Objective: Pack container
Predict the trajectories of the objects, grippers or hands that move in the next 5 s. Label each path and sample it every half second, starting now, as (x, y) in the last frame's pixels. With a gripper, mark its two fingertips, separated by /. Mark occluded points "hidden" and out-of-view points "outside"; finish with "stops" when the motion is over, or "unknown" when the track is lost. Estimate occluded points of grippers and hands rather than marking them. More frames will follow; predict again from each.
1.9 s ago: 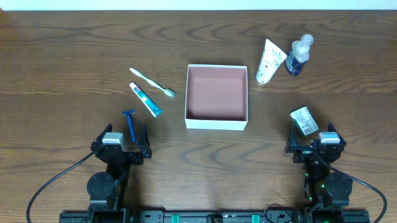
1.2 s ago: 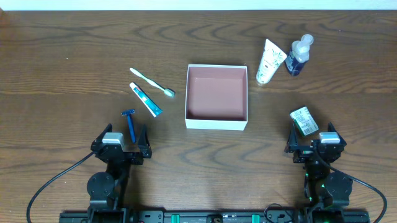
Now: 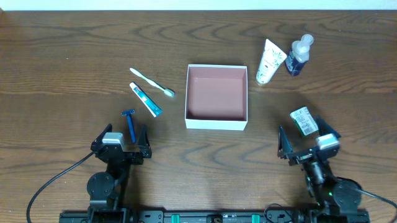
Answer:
white lotion tube: (270, 62) (270, 62) (270, 62) (270, 62) (270, 61) (271, 59) (268, 51) (240, 51) (212, 51) (207, 61) (202, 64)
robot's right gripper: (280, 126)/(314, 116) (286, 100)/(323, 82) (276, 51)/(308, 36) (267, 52)/(291, 39) (269, 56)/(282, 49) (277, 49)/(277, 49) (283, 32)/(283, 32) (240, 22)/(240, 22) (216, 37)/(216, 37) (207, 48)/(207, 48) (201, 49)/(201, 49)

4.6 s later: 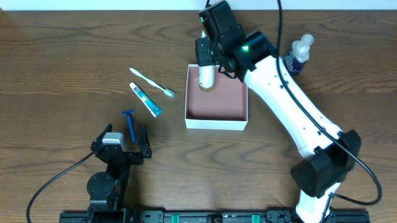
white lotion tube: (207, 63) (201, 65) (196, 67) (195, 70) stops
robot's right gripper: (207, 48)/(207, 48) (199, 48)/(199, 48) (194, 54)/(194, 54) (187, 52)/(198, 50) (182, 50)/(201, 47) (268, 17)/(296, 20) (314, 31)/(340, 44) (305, 26)/(328, 39) (293, 36)/(310, 45) (297, 39)/(305, 43) (296, 41)/(304, 42)

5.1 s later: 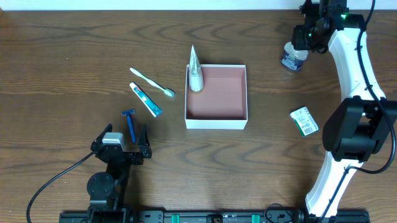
blue soap pump bottle: (295, 54) (293, 54) (292, 53) (274, 52) (255, 58) (237, 64) (222, 69) (219, 69) (215, 71) stops
robot's right gripper: (295, 42)/(302, 42) (291, 43)/(298, 42) (290, 40)/(298, 39) (274, 33)/(282, 33) (232, 44)/(240, 43) (217, 48)/(221, 46) (213, 46)/(217, 43) (210, 49)/(214, 47) (207, 51)/(211, 49) (204, 52)/(210, 49) (203, 55)/(212, 50)

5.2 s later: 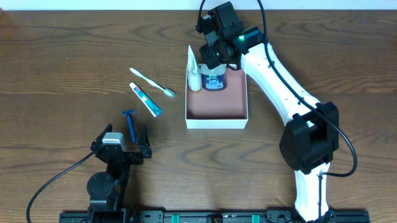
small green and white soap box: hidden hidden hidden (304, 121) (304, 121) (304, 121) (304, 121) (304, 121) (304, 123) (304, 125) (303, 110)
robot's right gripper: (204, 56)/(213, 52) (203, 59)/(215, 53) (202, 55)/(218, 47) (275, 63)/(302, 62) (295, 93)/(326, 102) (290, 113)/(316, 129) (291, 106)/(314, 123) (297, 104)/(318, 123) (296, 109)/(317, 126) (300, 115)/(314, 124) (297, 115)/(311, 121)

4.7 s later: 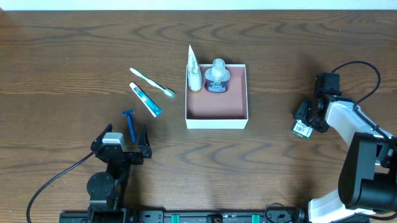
small green and white soap box: (304, 126) (302, 100) (271, 74) (239, 74) (238, 78) (218, 100) (210, 108) stops
robot's left gripper: (115, 120)/(148, 124) (115, 120)/(148, 124) (115, 120)/(148, 124) (115, 120)/(148, 124) (115, 120)/(148, 124) (115, 120)/(148, 124) (115, 120)/(148, 124) (115, 120)/(148, 124) (115, 120)/(148, 123) (107, 113)/(141, 110) (122, 108)/(150, 102)
robot's right gripper: (300, 116)/(314, 123) (297, 98)/(312, 103) (264, 63)/(278, 65) (232, 64)/(246, 65) (229, 69)/(245, 70) (226, 67)/(246, 69) (242, 60)/(263, 64) (315, 62)/(343, 79) (334, 68)/(362, 87) stops

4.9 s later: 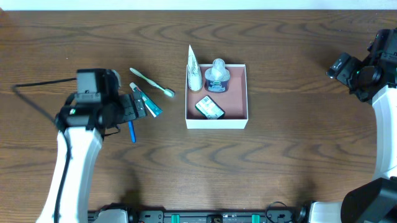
blue razor: (130, 125) (130, 125) (130, 125) (130, 125) (131, 130) (140, 113) hidden hidden (228, 118) stops
robot's left gripper: (117, 101)/(147, 95) (123, 113)/(151, 105) (124, 114)/(146, 107) (129, 115)/(143, 111) (134, 116)/(135, 116) (146, 96)/(147, 96) (206, 91)/(206, 92) (227, 96)/(227, 97) (230, 86)/(231, 104) (203, 62)/(220, 79) (116, 60)/(140, 57)

